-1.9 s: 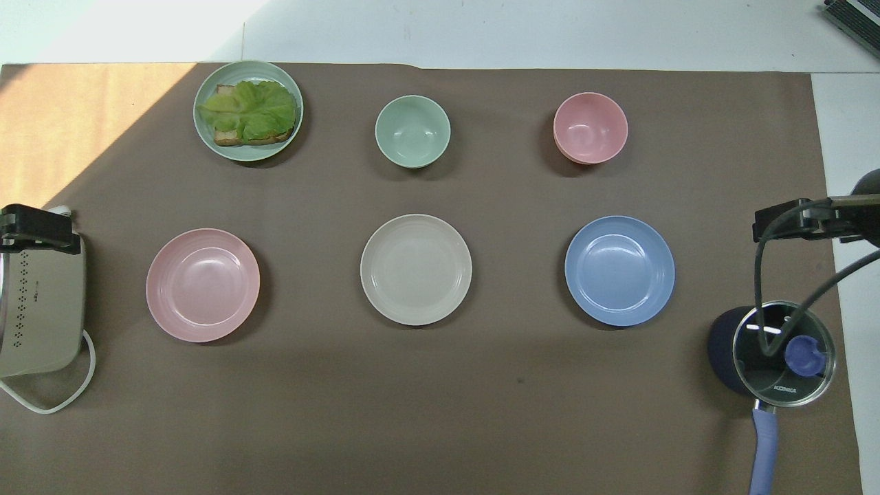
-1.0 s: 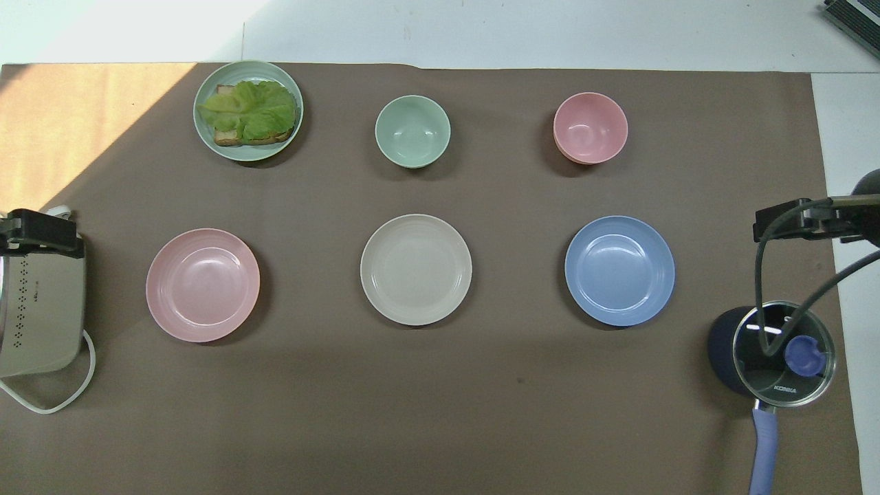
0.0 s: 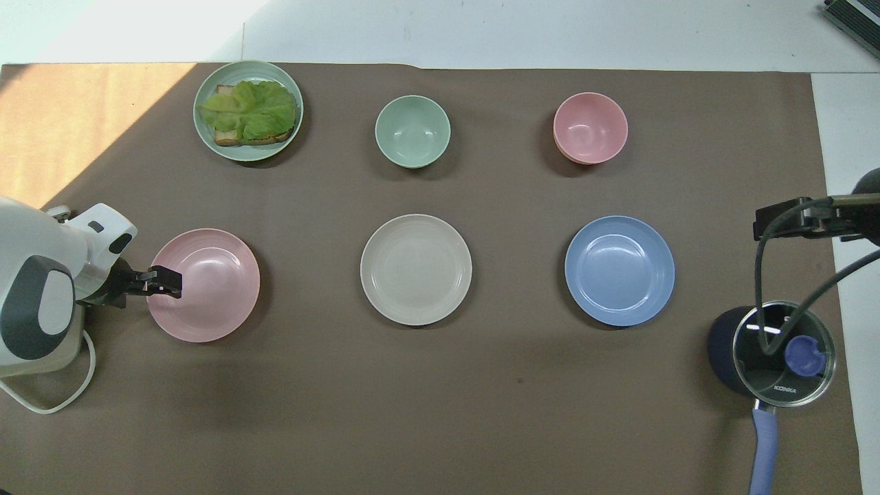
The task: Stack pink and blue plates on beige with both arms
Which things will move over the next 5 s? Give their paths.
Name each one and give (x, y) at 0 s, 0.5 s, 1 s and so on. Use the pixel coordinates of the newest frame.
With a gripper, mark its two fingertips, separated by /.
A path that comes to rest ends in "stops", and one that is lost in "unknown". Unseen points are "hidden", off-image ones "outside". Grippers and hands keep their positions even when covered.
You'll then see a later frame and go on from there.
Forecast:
pink plate: (202, 285) (202, 285) (203, 296) (205, 309) (205, 286) (354, 268) (403, 268) (413, 269) stops
robot's left gripper: (176, 291)/(124, 300) (176, 305)/(126, 316) (169, 313)/(141, 318) (150, 319)/(146, 319) (135, 298)/(132, 299) (296, 282)/(294, 283) (354, 283)/(351, 284) (341, 270)/(305, 284) (179, 225)/(120, 240) (117, 221)/(42, 232) (117, 227)/(43, 238)
robot's right gripper: (840, 230)/(758, 230) (841, 231)/(758, 230) (841, 231)/(758, 230) (841, 230)/(758, 230) (845, 230)/(762, 230) (847, 231)/(763, 230) (848, 226)/(765, 225) (814, 225)/(739, 224) (736, 236)/(677, 236) (711, 255)/(661, 257) (695, 264)/(653, 264)

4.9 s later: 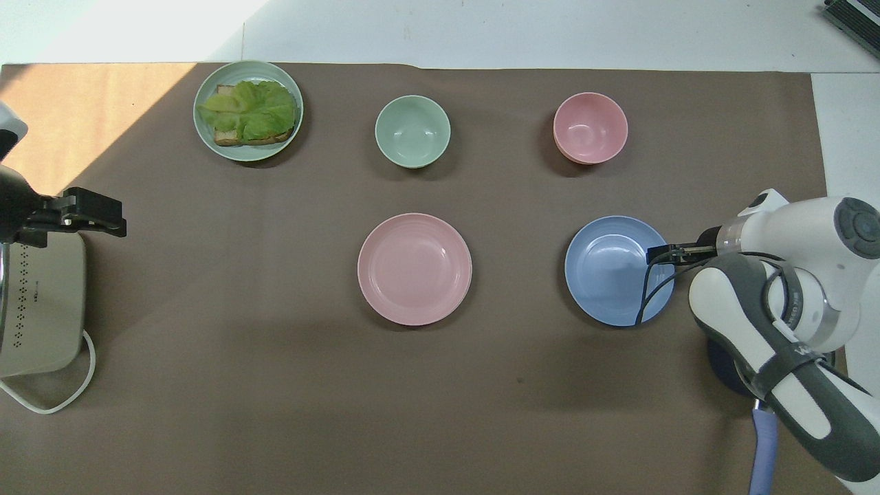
blue plate: (620, 271) (620, 271) (611, 260) (525, 255) (444, 270) (419, 272) stops
robot's right gripper: (698, 261)/(653, 261) (681, 266)/(652, 264) (665, 261)/(663, 261) (601, 251)/(599, 251) (497, 272)/(495, 272) (479, 275)/(477, 275) (471, 264)/(466, 264) (494, 254)/(454, 250) (601, 233)/(548, 228) (735, 221)/(673, 210) (825, 220)/(747, 209)

